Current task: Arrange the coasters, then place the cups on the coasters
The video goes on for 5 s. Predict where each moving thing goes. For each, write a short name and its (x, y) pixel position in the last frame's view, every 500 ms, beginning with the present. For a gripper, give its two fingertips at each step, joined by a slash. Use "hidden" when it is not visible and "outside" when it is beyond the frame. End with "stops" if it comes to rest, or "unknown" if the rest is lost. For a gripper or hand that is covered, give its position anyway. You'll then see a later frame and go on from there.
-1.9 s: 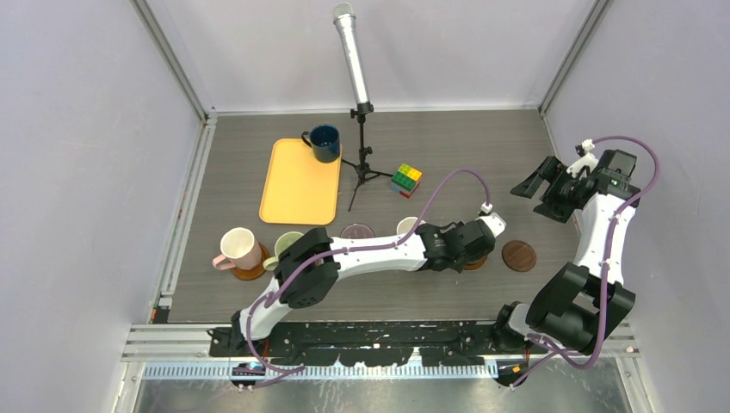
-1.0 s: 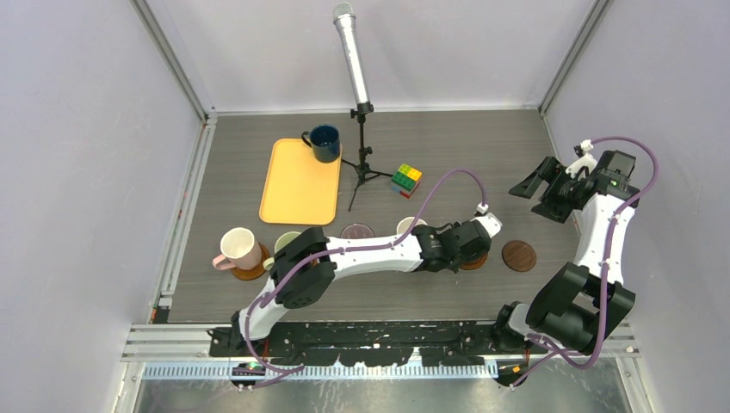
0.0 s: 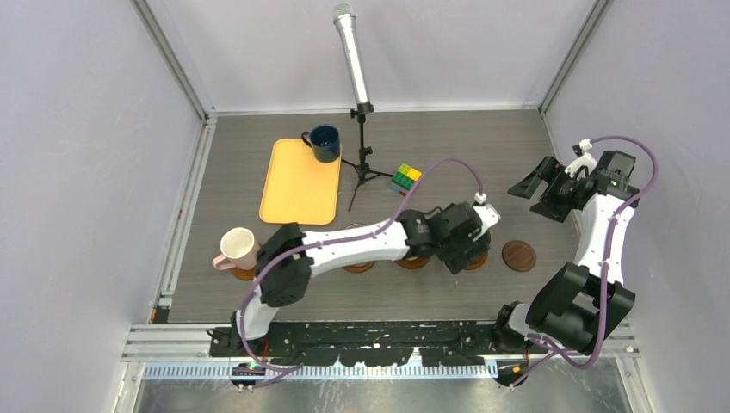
robot's left gripper: (443, 236)/(462, 260) (379, 160)/(395, 192) (270, 135)/(291, 152) (270, 120)/(292, 120) (292, 124)/(312, 124) (290, 143)/(303, 144) (278, 135)/(302, 141) (285, 141)/(307, 153) (299, 153)/(320, 162) (306, 147)/(316, 151) (310, 151)/(313, 151)

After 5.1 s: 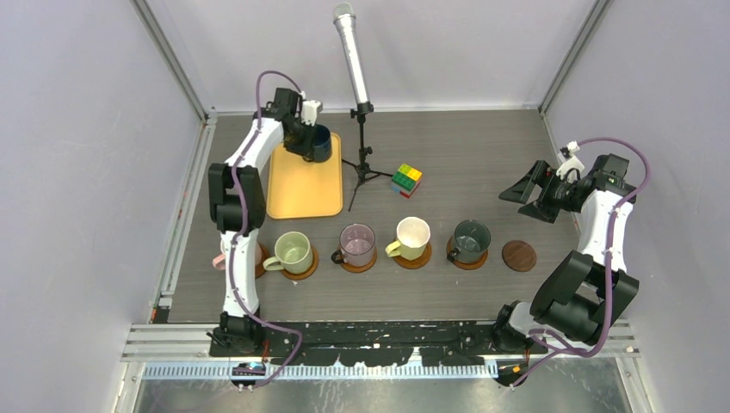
dark blue mug: (316, 144) (316, 135) (316, 137) (354, 158) (429, 178) (501, 206) (526, 235) (528, 245) stops
robot's left gripper: (308, 155)/(311, 156) (305, 147)/(308, 147) (307, 155)/(310, 156) (331, 187)/(334, 189) (406, 193)/(409, 196) (488, 214)/(491, 217) (502, 249)/(504, 253) (507, 253)/(509, 256) (506, 253)/(508, 257) (506, 254)/(510, 260) (508, 248)/(517, 262)
robot's right gripper: (501, 196)/(519, 209) (500, 197)/(517, 211) (500, 199)/(517, 212) (503, 197)/(522, 210) (528, 178)/(552, 193) (578, 162)/(603, 184) (580, 165)/(605, 187) (581, 167)/(606, 189) (579, 170)/(604, 191) stops

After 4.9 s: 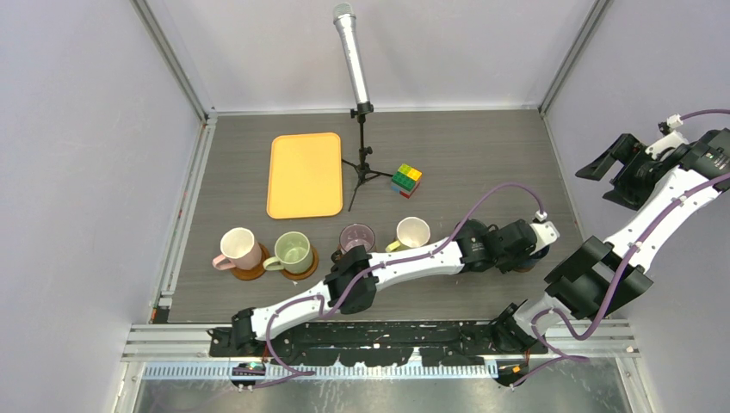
robot's left gripper: (508, 250)/(516, 261) (511, 234)/(525, 257) (480, 221)/(497, 253) (406, 198)/(422, 225) (373, 190)/(390, 216) (371, 191)/(388, 216) (371, 191)/(388, 215) (370, 191)/(388, 215) (369, 193)/(387, 217) (367, 194)/(385, 217) (346, 187)/(368, 208)
robot's right gripper: (579, 174)/(604, 194) (567, 184)/(592, 201) (540, 211)/(564, 223) (509, 228)/(529, 225) (502, 249)/(511, 246) (501, 248)/(508, 245) (506, 252)/(512, 249) (503, 248)/(511, 244) (499, 250)/(506, 247) (500, 252)/(507, 249) (489, 230)/(508, 222)

